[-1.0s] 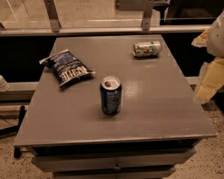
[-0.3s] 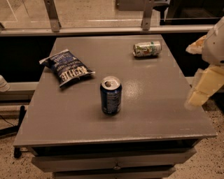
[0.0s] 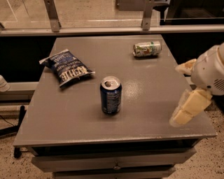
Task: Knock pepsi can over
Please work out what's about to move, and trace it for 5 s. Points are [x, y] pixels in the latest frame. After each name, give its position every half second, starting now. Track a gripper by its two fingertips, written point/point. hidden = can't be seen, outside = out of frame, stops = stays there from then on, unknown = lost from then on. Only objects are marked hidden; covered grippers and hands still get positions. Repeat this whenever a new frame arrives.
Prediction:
blue pepsi can: [111, 95] [111, 95] [111, 95] [109, 92] [107, 89] [108, 86] [111, 78] [117, 84] [124, 94] [126, 95] [128, 98]
white gripper with yellow fingers: [176, 69]/[173, 123] [155, 85]/[145, 135] [132, 88]/[115, 132] [115, 81]/[101, 111] [98, 74]/[87, 91] [95, 72]/[90, 85] [98, 65]/[93, 79] [102, 71]/[102, 91] [106, 86]/[112, 107] [109, 87]/[115, 110] [110, 88]/[123, 117]

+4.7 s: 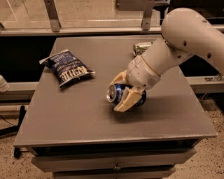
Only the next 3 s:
blue pepsi can: [126, 95] [129, 100] [129, 99] [127, 97] [127, 97] [127, 96] [125, 93]
white gripper with yellow fingers: [109, 87]/[115, 110] [110, 89]/[126, 121] [110, 87]/[135, 127] [110, 84]/[140, 130] [115, 82]/[143, 128] [126, 77]/[148, 122] [146, 67]/[157, 111]

